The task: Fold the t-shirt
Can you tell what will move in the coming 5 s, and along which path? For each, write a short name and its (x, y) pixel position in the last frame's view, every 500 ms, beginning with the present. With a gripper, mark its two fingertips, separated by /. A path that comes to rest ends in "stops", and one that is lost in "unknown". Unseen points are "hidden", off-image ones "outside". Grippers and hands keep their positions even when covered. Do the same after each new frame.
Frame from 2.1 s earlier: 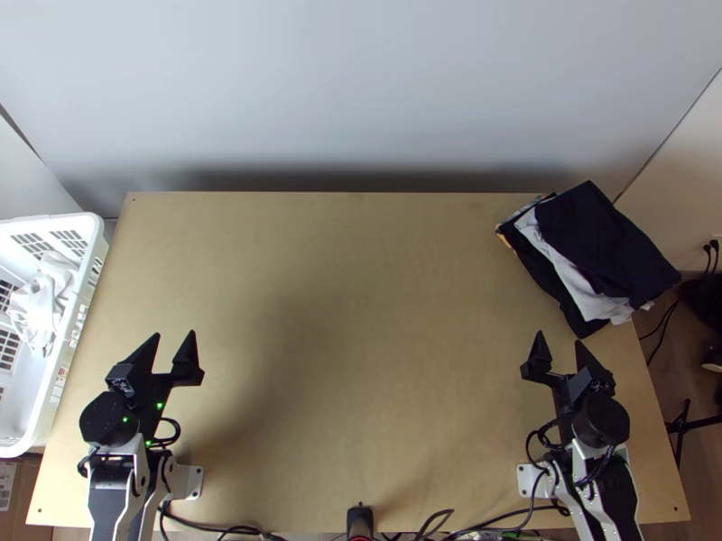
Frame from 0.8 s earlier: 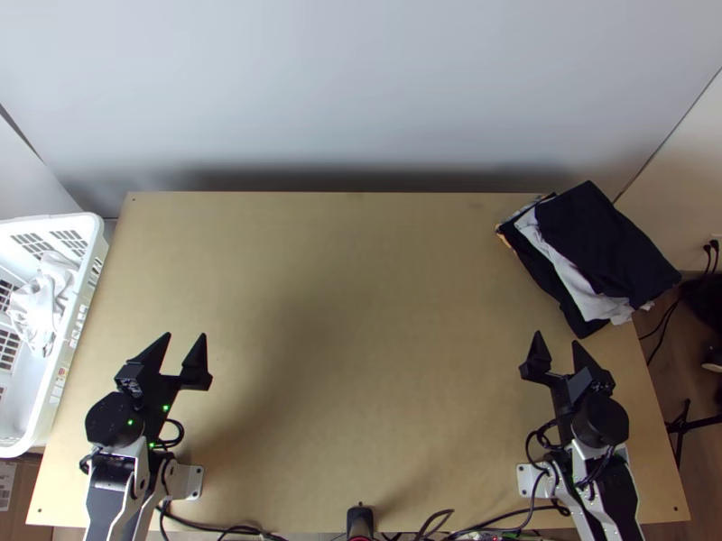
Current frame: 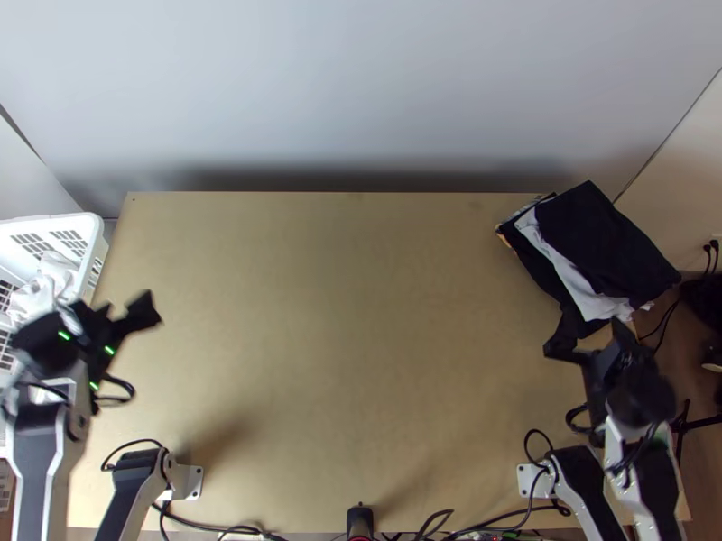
white t-shirt: (41, 304) (41, 304) (41, 304) (41, 304) (41, 304) (41, 304) (41, 300) (27, 276) (99, 203) (306, 327) (256, 317)
robot's left gripper: (110, 303)/(151, 288) outside/(4, 244) outside outside/(23, 302) (16, 313)/(42, 290) (40, 330)/(65, 309) (49, 319)/(49, 319) outside (76, 169)/(77, 169) (244, 274)/(245, 274) (196, 264)/(197, 265)
robot's right gripper: (562, 304)/(612, 314) (579, 280)/(629, 298) (568, 287)/(616, 303) (569, 284)/(619, 299) (580, 283)/(634, 296) (590, 283)/(645, 297) (593, 278)/(651, 289) (567, 278)/(624, 281) (554, 285)/(610, 284) (551, 277)/(606, 278) (545, 276)/(598, 277)

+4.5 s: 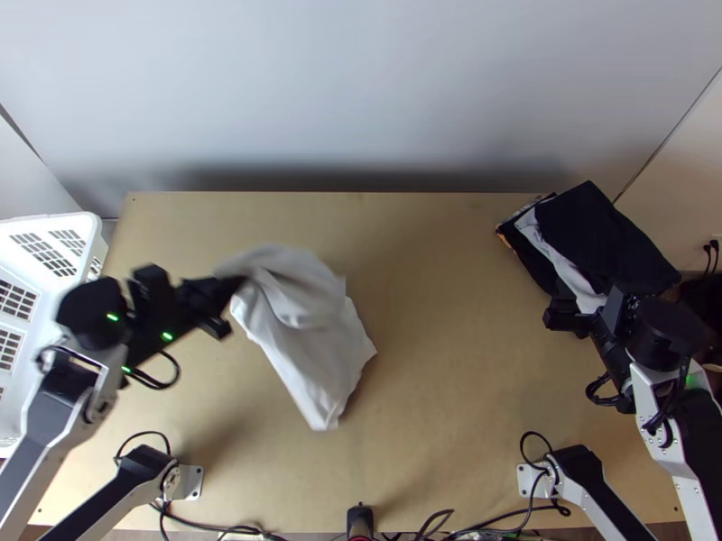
white t-shirt: (306, 327) (256, 317) (205, 308) (221, 309) (237, 310) (223, 312) (212, 314) (206, 316) stops
robot's left gripper: (244, 274)/(245, 274) (196, 264)/(197, 265) (142, 278)/(143, 278) (215, 272)/(216, 272) (237, 286)/(238, 286) (178, 288)/(178, 288) (151, 294)/(152, 294) (142, 298)/(143, 298) stops
robot's right gripper: (551, 277)/(606, 278) (545, 276)/(598, 277) (537, 275)/(589, 275) (526, 291)/(576, 290) (438, 300)/(477, 298) (327, 314)/(363, 300) (267, 319)/(298, 300) (237, 324)/(267, 306) (248, 308)/(280, 296) (266, 311)/(295, 299) (262, 308)/(270, 304)

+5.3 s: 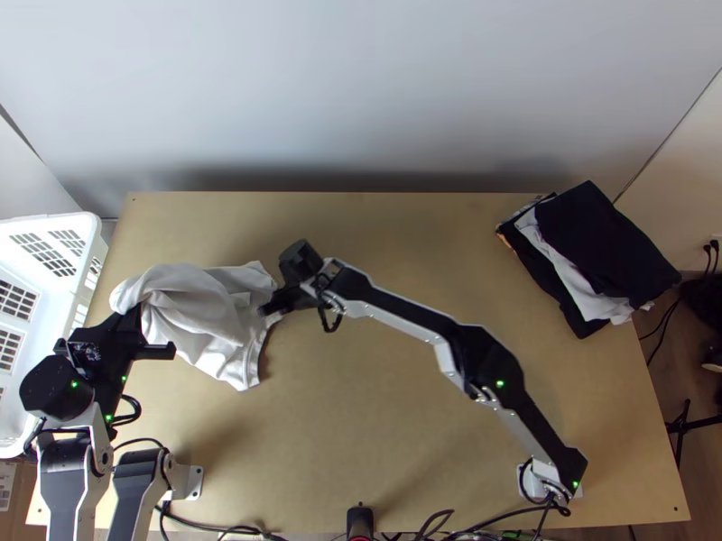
white t-shirt: (204, 316) (223, 301) (310, 301) (416, 236) (390, 229) (331, 271) (276, 299) (276, 330) (305, 339) (322, 340) (331, 343)
robot's left gripper: (139, 300)/(140, 300) (134, 295)/(149, 296) (124, 300)/(167, 296) (128, 295)/(168, 290) (132, 293)/(171, 288) (139, 297)/(176, 291) (144, 299)/(180, 293) (144, 297)/(180, 291) (146, 300)/(181, 294) (153, 305)/(188, 299) (162, 309)/(196, 302)
robot's right gripper: (270, 300)/(270, 300) (309, 265)/(309, 265) (364, 248)/(364, 248) (423, 127)/(423, 127) (382, 74)/(382, 74) (248, 138)/(248, 138) (161, 147)/(162, 146) (269, 195)/(270, 195) (389, 213)/(390, 213) (452, 275)/(452, 275) (472, 319)/(472, 319)

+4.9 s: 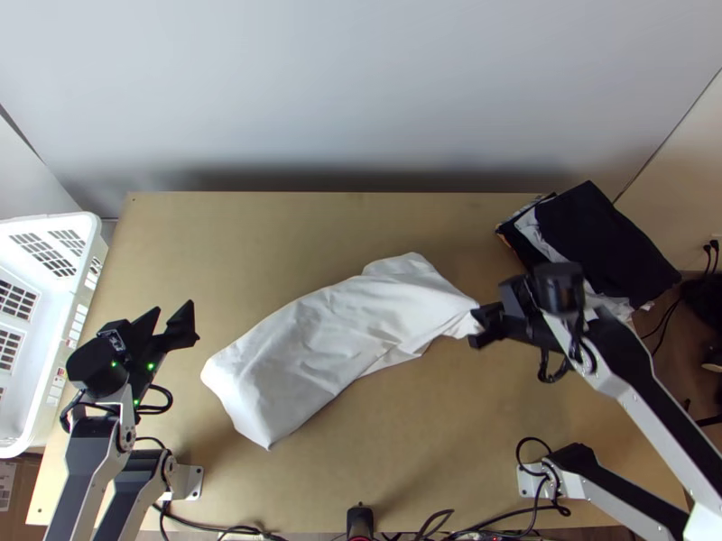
white t-shirt: (331, 341) (335, 347) (337, 354) (337, 354) (337, 354) (337, 354) (337, 354) (341, 358) (348, 364) stops
robot's left gripper: (161, 309)/(196, 303) (165, 306)/(200, 300) (178, 305)/(212, 302) (187, 305)/(221, 303) (191, 303)/(224, 300) (191, 301)/(224, 298) (188, 302)/(221, 297) (190, 304)/(223, 301) (192, 306)/(225, 302) (210, 319)/(242, 314) (220, 349)/(246, 334)
robot's right gripper: (468, 312)/(468, 312) (489, 351)/(489, 351) (489, 386)/(489, 385) (481, 409)/(492, 369) (465, 349)/(496, 319) (429, 311)/(463, 308) (433, 318)/(439, 318) (451, 327)/(451, 327) (485, 377)/(485, 377) (482, 384)/(482, 384) (477, 381)/(477, 381)

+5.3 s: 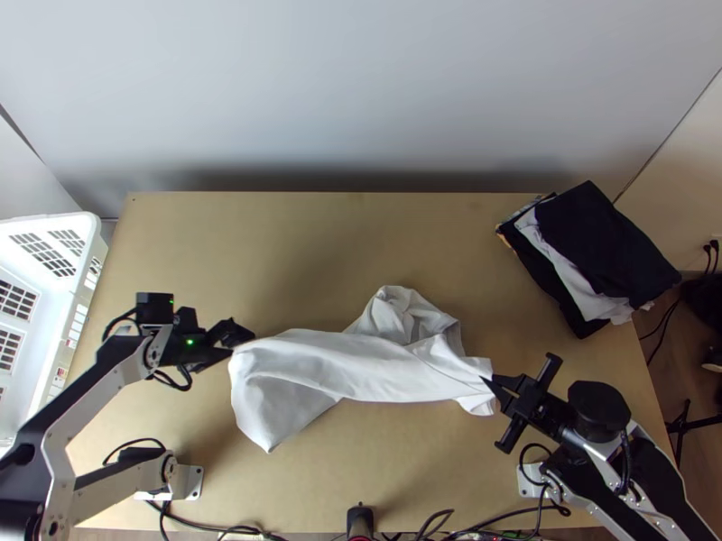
white t-shirt: (351, 365) (351, 364) (343, 339) (337, 298) (334, 247) (340, 192) (353, 137) (362, 162) (369, 207) (363, 279) (351, 350)
robot's left gripper: (233, 357)/(256, 339) (250, 343)/(251, 342) (220, 268)/(220, 268) (197, 201)/(197, 201) (200, 142)/(200, 142) (183, 68)/(183, 68) (164, 24)/(164, 24) outside outside outside (141, 208)/(141, 208)
robot's right gripper: (477, 376)/(477, 376) (480, 371)/(480, 371) (482, 348)/(482, 348) (480, 250)/(480, 250) (475, 159)/(475, 159) (490, 76)/(490, 76) outside outside outside outside (530, 233)/(530, 233)

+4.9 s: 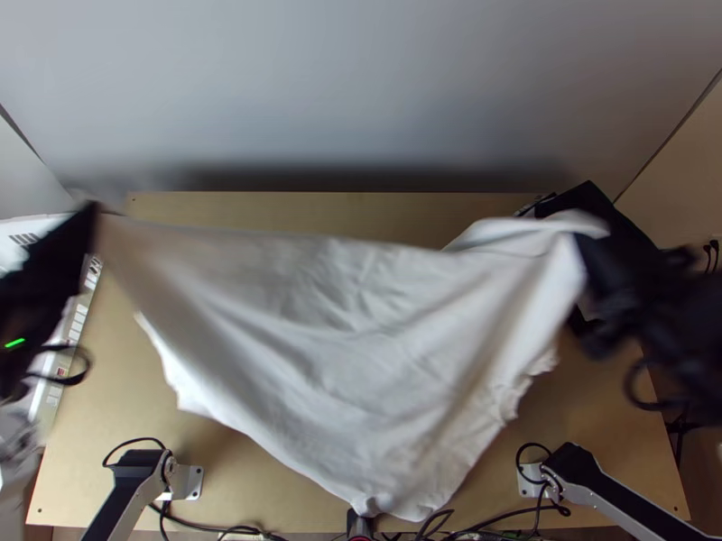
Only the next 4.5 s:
white t-shirt: (350, 349) (355, 353) (358, 341) (358, 329) (358, 317) (358, 319) stops
robot's left gripper: (106, 197)/(106, 197) (213, 231)/(213, 231) (233, 209)/(233, 209) (244, 193)/(244, 193) (242, 195)/(242, 195) (245, 205)/(245, 205) (248, 218)/(248, 218) (244, 216)/(244, 216) (240, 196)/(240, 196) (270, 189)/(270, 189)
robot's right gripper: (566, 217)/(566, 217) (481, 243)/(481, 243) (481, 215)/(481, 215) (483, 194)/(483, 194) (489, 198)/(489, 198) (498, 204)/(498, 204) (504, 220)/(504, 220) (506, 220)/(506, 220) (493, 216)/(493, 216) (473, 218)/(473, 218)

